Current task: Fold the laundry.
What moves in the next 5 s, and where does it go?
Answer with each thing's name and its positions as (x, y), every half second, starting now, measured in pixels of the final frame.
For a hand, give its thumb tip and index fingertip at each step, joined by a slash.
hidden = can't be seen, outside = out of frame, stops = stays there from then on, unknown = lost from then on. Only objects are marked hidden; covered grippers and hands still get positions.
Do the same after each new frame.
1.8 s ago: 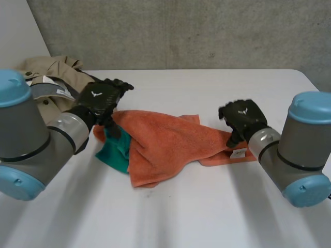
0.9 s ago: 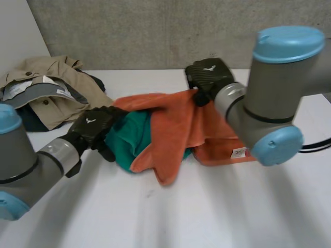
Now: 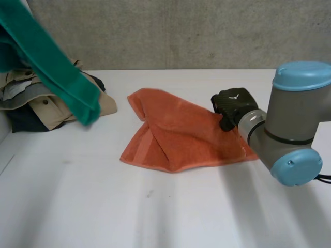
orange towel: (181, 135) (180, 136) (195, 135) (187, 150) (184, 152) (184, 152) (191, 150) (201, 142) (206, 137) (196, 146) (188, 91)
green towel: (41, 59) (58, 82) (47, 79) (44, 78) stops
left robot hand: outside (41, 58)/(53, 20) (133, 127)/(149, 90) (129, 131)/(140, 89) (124, 170)/(140, 128) (133, 198)/(148, 166) (140, 184)/(149, 164) (141, 185)/(151, 161) (130, 164)/(137, 144) (93, 115)/(97, 103) (88, 83)/(91, 72)
right robot hand: (225, 127)/(217, 112) (218, 129)/(209, 113) (210, 91)/(203, 74) (193, 101)/(185, 86) (215, 143)/(209, 114) (227, 165)/(225, 134) (233, 141)/(231, 127) (260, 114)/(254, 101) (275, 108)/(268, 96) (293, 125)/(280, 114) (292, 77)/(284, 63)

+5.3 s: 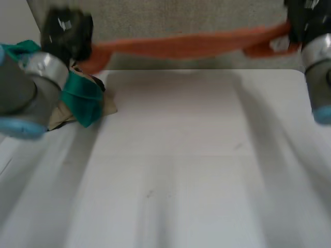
orange towel: (186, 47) (187, 102) (187, 114) (187, 116) (197, 151) (203, 82) (243, 76) (253, 82) (215, 101) (235, 106) (220, 82)
left robot hand: (86, 56)/(89, 45) (103, 129)/(110, 111) (105, 146)/(110, 127) (102, 149)/(107, 136) (91, 187)/(106, 170) (81, 41)/(86, 28) (93, 68)/(99, 52) (136, 123)/(145, 81) (149, 126)/(154, 93) (130, 107)/(132, 96) (115, 77)/(117, 66)
right robot hand: (294, 37)/(290, 22) (277, 122)/(274, 103) (280, 136)/(278, 126) (290, 138)/(287, 129) (321, 168)/(310, 158) outside (325, 57)/(323, 45) (291, 14)/(286, 2) outside outside outside

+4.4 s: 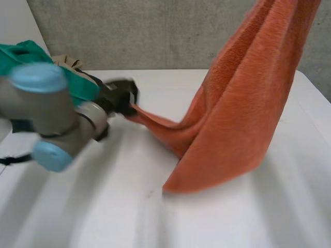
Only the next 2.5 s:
orange towel: (238, 111) (223, 87) (208, 62) (196, 84) (194, 122) (194, 125)
left robot hand: (133, 113)/(136, 102) (118, 83)/(120, 72) (104, 54)/(105, 42) (102, 94)/(104, 82) (104, 160)/(108, 147) (108, 163)/(111, 148)
right robot hand: outside outside outside (298, 80)/(296, 69) (312, 139)/(307, 132) (316, 141)/(312, 133)

